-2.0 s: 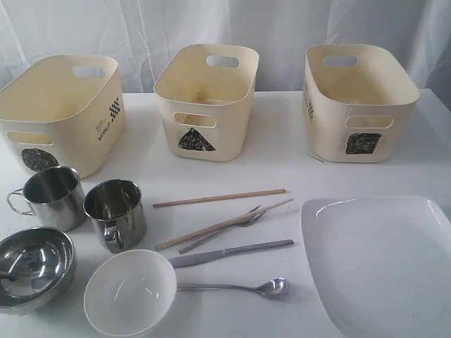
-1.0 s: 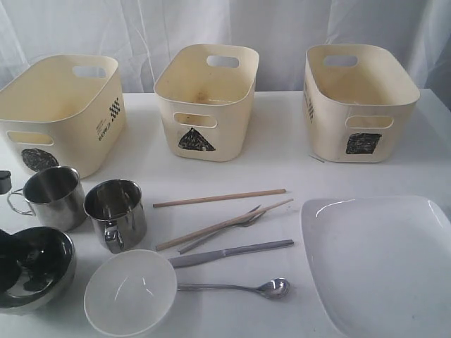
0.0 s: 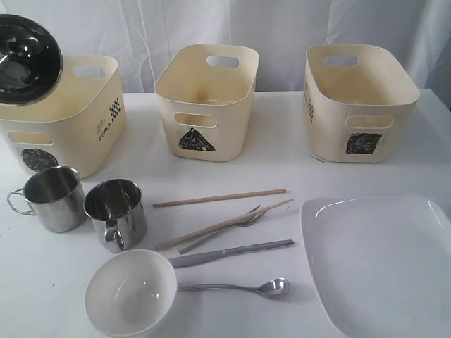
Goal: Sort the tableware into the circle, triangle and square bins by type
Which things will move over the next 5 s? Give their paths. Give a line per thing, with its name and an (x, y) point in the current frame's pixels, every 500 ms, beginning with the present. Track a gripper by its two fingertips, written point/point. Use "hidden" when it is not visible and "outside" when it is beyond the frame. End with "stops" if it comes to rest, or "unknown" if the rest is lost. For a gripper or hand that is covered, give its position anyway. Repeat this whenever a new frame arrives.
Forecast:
steel bowl: (19, 60) (51, 68) (65, 105) (70, 112) (66, 116) stops
steel mug with wire handle: (53, 199) (53, 199) (53, 199) (53, 199) (53, 199) (51, 198) (49, 197) (47, 195) (17, 73) (41, 74) (61, 101)
robot's left gripper: outside (35, 68)/(45, 68) (50, 108)/(61, 108) (45, 71)/(64, 70) (11, 65)/(34, 63) (10, 156)/(37, 158) (19, 170)/(55, 172) (42, 190)/(51, 190) outside (29, 56)/(35, 56) (41, 84)/(57, 86)

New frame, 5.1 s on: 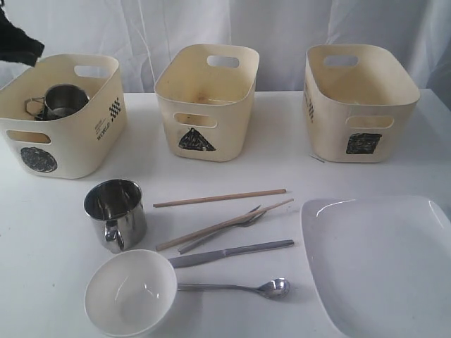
steel mug with flat handle: (116, 215) (116, 215) (116, 215) (116, 215) (117, 215) (108, 191) (37, 43) (65, 97) (63, 110) (55, 121) (54, 123)
robot's left gripper: (28, 56)/(46, 58) outside/(19, 50) (42, 164)/(76, 163) (66, 180)/(100, 180) (90, 200)/(122, 202) (108, 173)/(115, 175) (27, 28)/(36, 29) (60, 83)/(79, 85) (27, 73)/(42, 74) (75, 227)/(103, 231) (91, 241)/(121, 250)

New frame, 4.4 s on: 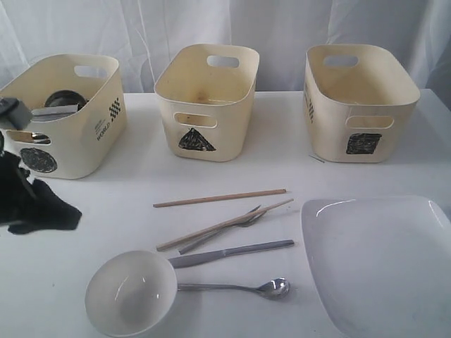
white bowl: (130, 293) (130, 293) (130, 293) (126, 279) (106, 208) (93, 160) (81, 119) (74, 94) stops
robot's left gripper: (66, 208)/(88, 210) (89, 237)/(118, 245) (96, 254)/(124, 263) (107, 273)/(133, 281) (103, 216)/(107, 217) (22, 40)/(28, 41) (40, 76)/(49, 77) (16, 68)/(30, 70) outside outside outside

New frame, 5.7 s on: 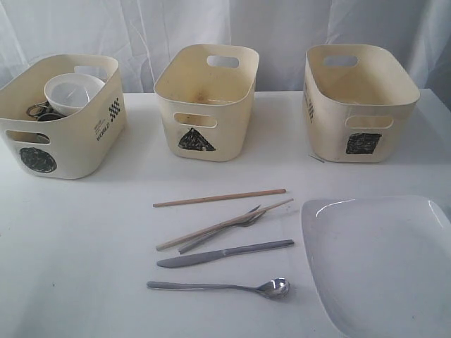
steel spoon: (230, 287) (230, 287) (230, 287) (230, 287) (230, 287) (230, 287) (225, 293) (219, 299) (207, 290) (186, 199) (238, 73)
robot's right gripper: outside outside outside outside (319, 178)/(332, 166) (257, 281)/(266, 241) (233, 297)/(241, 259) (232, 314)/(238, 279) (203, 310)/(205, 306) (173, 193)/(177, 191) (243, 68)/(246, 69)

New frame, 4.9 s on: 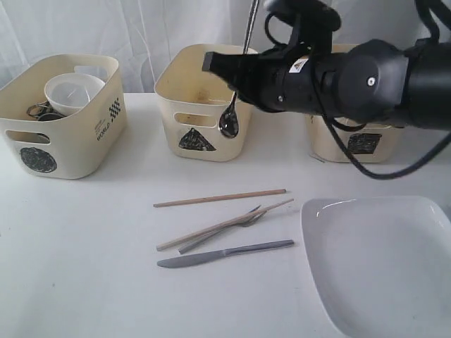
steel spoon: (238, 80) (240, 48) (215, 98) (204, 117) (202, 120) stops
wooden chopstick: (220, 198) (220, 198) (220, 198) (220, 198) (220, 198) (220, 198) (220, 198) (220, 198) (212, 171) (196, 112) (223, 69)
robot's right gripper: (234, 82)/(238, 84) (238, 43)/(241, 45) (217, 60)/(221, 61) (214, 67)/(223, 66) (236, 113)/(244, 97) (233, 178)/(237, 156) (226, 196)/(230, 176) (225, 207)/(228, 188) (218, 210)/(219, 208) (199, 126)/(201, 124) (222, 85)/(225, 84)

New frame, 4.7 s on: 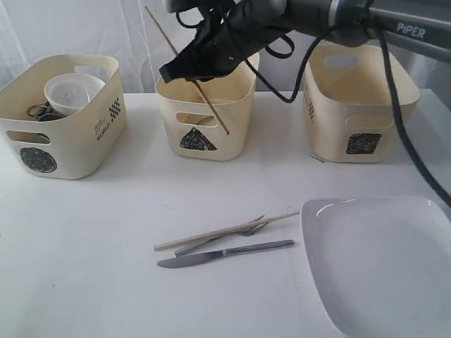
wooden chopstick: (187, 71) (246, 68) (241, 54) (225, 76) (206, 122) stops
robot's right gripper: (189, 77)/(192, 75) (247, 70)/(250, 71) (251, 32)/(254, 34) (213, 52)/(224, 59) (223, 66)/(238, 61) (250, 175)/(253, 158) (246, 225)/(247, 207) (247, 237)/(247, 220) (246, 226)/(246, 226) (242, 216)/(243, 211) (255, 224)/(255, 208)

